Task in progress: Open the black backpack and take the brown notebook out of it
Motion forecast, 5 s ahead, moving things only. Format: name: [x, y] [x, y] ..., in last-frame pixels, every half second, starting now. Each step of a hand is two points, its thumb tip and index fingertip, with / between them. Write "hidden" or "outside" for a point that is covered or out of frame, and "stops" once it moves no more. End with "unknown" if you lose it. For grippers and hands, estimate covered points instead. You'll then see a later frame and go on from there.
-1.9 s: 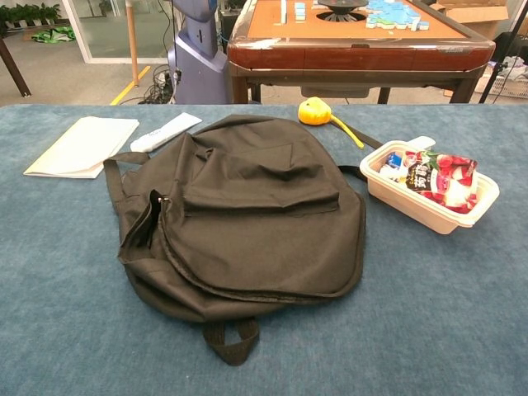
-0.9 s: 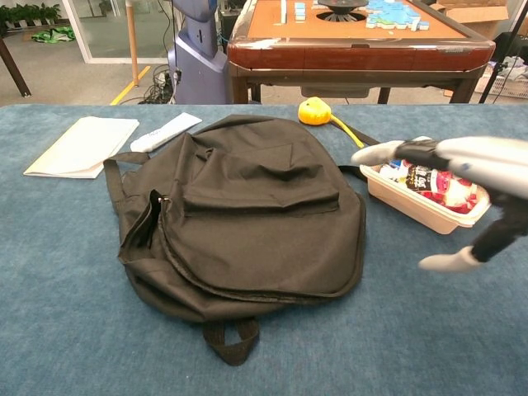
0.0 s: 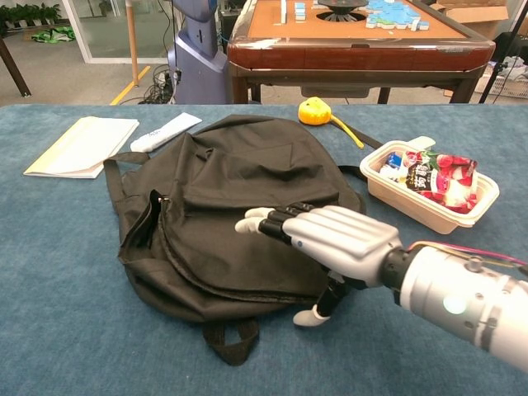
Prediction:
black backpack: [241, 219] [243, 218] [246, 216] [246, 217] [245, 217] [242, 216] [244, 204] [244, 198] stops
left robot hand: outside outside outside outside outside outside [66, 151]/[84, 145] [110, 192]/[143, 170] [154, 234]/[201, 201] [171, 249]/[223, 220] [175, 249]/[229, 217]
right robot hand: [295, 320]/[237, 228] [298, 300]/[248, 208] [312, 284]/[262, 192] [310, 280]/[258, 188] [290, 243]/[260, 210] [273, 168]/[260, 159] [271, 109]/[263, 101] [270, 90]/[264, 83] [270, 87]/[263, 81] [273, 93]/[266, 87] [277, 96]/[271, 90]

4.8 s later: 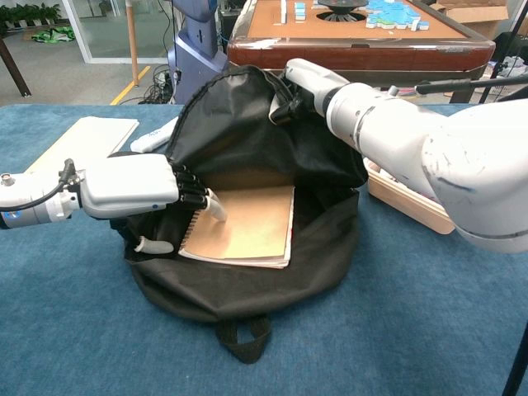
black backpack: [245, 200] [246, 200] [246, 201] [247, 201] [248, 200] [247, 202] [244, 214] [244, 219] stops
brown spiral notebook: [242, 221] [244, 220] [245, 220] [249, 218] [255, 212] [255, 190] [204, 163] [84, 96] [79, 87] [111, 116] [139, 166]
left robot hand: [172, 247]/[224, 219] [179, 250]/[236, 213] [185, 251]/[241, 208] [198, 247]/[238, 215] [217, 235]/[230, 216] [220, 202]/[212, 187] [156, 116]/[149, 87] [60, 14]/[54, 1] [72, 15]/[62, 10] [127, 80]/[116, 57] [148, 147]/[170, 102]
right robot hand: [276, 96]/[270, 89] [278, 97]/[272, 90] [279, 99]/[272, 92] [279, 98]/[273, 92] [282, 97]/[276, 91] [288, 102]/[282, 95] [284, 130]/[277, 124] [286, 193]/[262, 138] [350, 175]/[320, 112] [433, 125]/[402, 60] [489, 117]/[462, 55]

